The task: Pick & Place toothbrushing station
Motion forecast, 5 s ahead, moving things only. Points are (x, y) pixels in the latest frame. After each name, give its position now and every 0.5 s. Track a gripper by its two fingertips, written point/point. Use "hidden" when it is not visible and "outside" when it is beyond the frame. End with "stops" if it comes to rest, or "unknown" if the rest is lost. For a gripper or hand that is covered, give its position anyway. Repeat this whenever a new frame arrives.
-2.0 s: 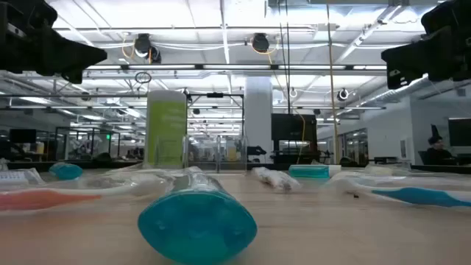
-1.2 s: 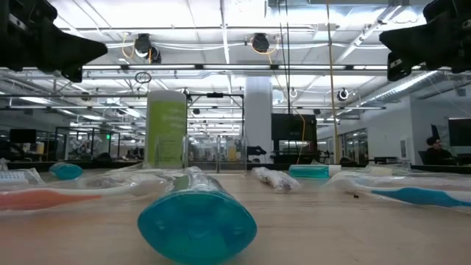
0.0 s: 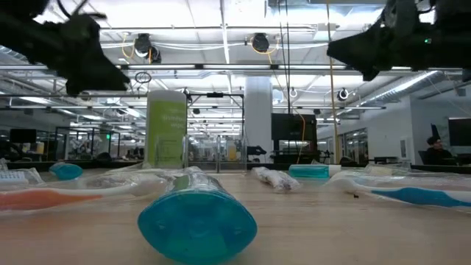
wrapped green and white toothbrush: (125, 170) (125, 170) (125, 170) (125, 170) (124, 170) (127, 157) (140, 116) (156, 83) (176, 85) (180, 107) (176, 129)
robot's left gripper: (128, 91)/(131, 84) (123, 136)/(131, 133) (137, 158)/(146, 155) (129, 172)/(138, 172) (127, 175)/(128, 175) (133, 163)/(133, 163) (145, 115)/(145, 115) (164, 65)/(165, 65) (180, 76)/(181, 76) (196, 104)/(196, 104) (191, 119)/(192, 119)

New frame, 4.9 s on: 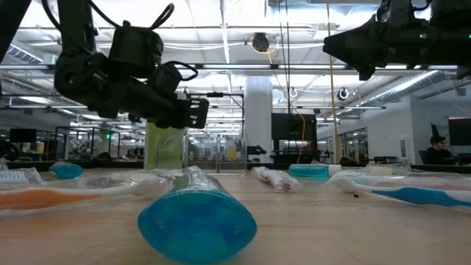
wrapped green and white toothbrush: (176, 129) (175, 132) (180, 132) (182, 132) (183, 132) (183, 132) (183, 132) (183, 132) (184, 124) (176, 113) (176, 133)
robot's left gripper: (191, 119)/(192, 119) (190, 117)/(192, 118) (189, 118)/(195, 119) (191, 107)/(197, 108) (195, 100)/(208, 97) (191, 116)/(204, 112) (194, 128)/(207, 124) (201, 126)/(205, 125) (203, 115)/(204, 115) (187, 100)/(188, 100) (190, 122)/(192, 122)

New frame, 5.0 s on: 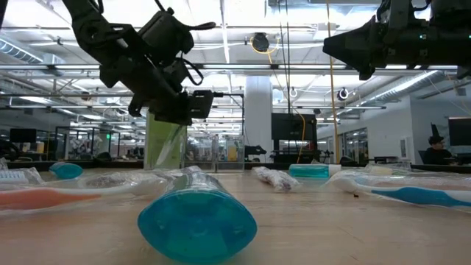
small blue mouthwash bottle: (66, 171) (66, 171) (66, 171) (66, 171) (66, 171) (66, 171) (66, 171) (66, 171) (66, 171) (71, 170) (82, 169)
robot's left gripper: (190, 122)/(192, 122) (187, 121)/(197, 122) (185, 111)/(198, 110) (149, 130)/(161, 123) (71, 145)/(87, 141) (53, 145)/(79, 144) (37, 154)/(68, 154) (34, 159)/(66, 159) (40, 166)/(71, 167) (47, 167)/(72, 169) (65, 167)/(89, 168)

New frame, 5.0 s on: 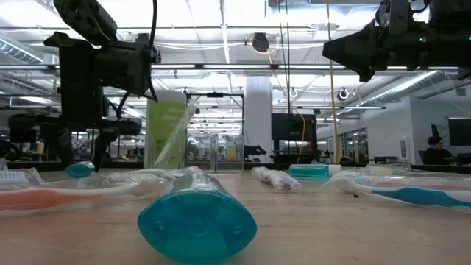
wrapped green and white toothbrush: (177, 134) (177, 134) (179, 134) (179, 134) (178, 134) (178, 135) (178, 135) (180, 135) (184, 136) stops
small blue mouthwash bottle: (82, 169) (112, 168) (141, 161) (164, 148) (188, 134) (205, 127) (206, 136) (209, 137) (213, 137) (213, 146) (212, 150)
clear acrylic organizer: (196, 154) (196, 154) (200, 154) (200, 154) (200, 154) (200, 154) (200, 154) (202, 154) (207, 154) stops
robot's left gripper: (65, 167)/(89, 168) (110, 168)/(127, 168) (148, 163)/(162, 158) (208, 115)/(219, 104) (205, 93)/(217, 88) (207, 120)/(219, 120) (207, 128)/(218, 130) (212, 129)/(223, 131) (215, 133)/(226, 133) (213, 133)/(227, 133) (214, 130)/(229, 130)

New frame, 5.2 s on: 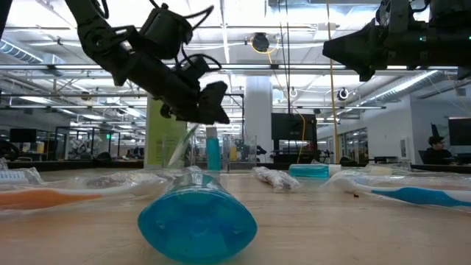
wrapped grey and white toothbrush: (350, 169) (350, 169) (350, 169) (350, 169) (350, 169) (350, 169) (350, 169) (336, 138) (318, 99) (302, 43) (273, 38)
robot's left gripper: (214, 120)/(229, 118) (209, 83)/(220, 77) (189, 55)/(196, 45) (153, 49)/(158, 40) (152, 57)/(158, 48) stops
robot's right gripper: (323, 45)/(322, 51) (323, 46)/(322, 51) (324, 92)/(327, 94) (317, 98)/(320, 99) (327, 139)/(334, 137) (332, 168)/(339, 166) (332, 176)/(337, 174) (330, 172)/(330, 172) (300, 108)/(300, 108) (287, 17)/(287, 18) (261, 13)/(261, 13)

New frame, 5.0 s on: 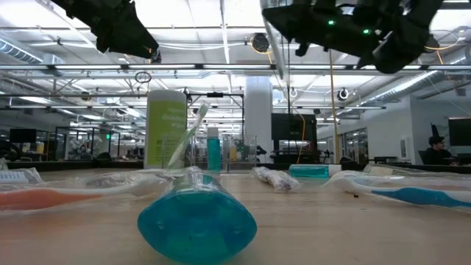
wrapped grey and white toothbrush: (273, 38) (236, 53) (233, 80) (231, 103) (229, 113) (227, 123) (227, 128) stops
robot's left gripper: (152, 56)/(158, 47) (152, 57)/(158, 47) (152, 57)/(158, 47) (152, 57)/(158, 47) (152, 57)/(158, 47) (152, 57)/(158, 47) (152, 57)/(158, 47) (151, 59)/(156, 51) (154, 73)/(157, 59) (105, 116)/(114, 101) (13, 144)/(43, 141)
robot's right gripper: (261, 13)/(261, 13) (225, 29)/(225, 30) (220, 65)/(220, 65) (217, 78)/(218, 78) (215, 96)/(216, 96) (214, 98)/(216, 99) (211, 96)/(220, 100) (222, 100)/(230, 102) (256, 119)/(260, 120) (264, 126)/(266, 126) (263, 126)/(266, 126)

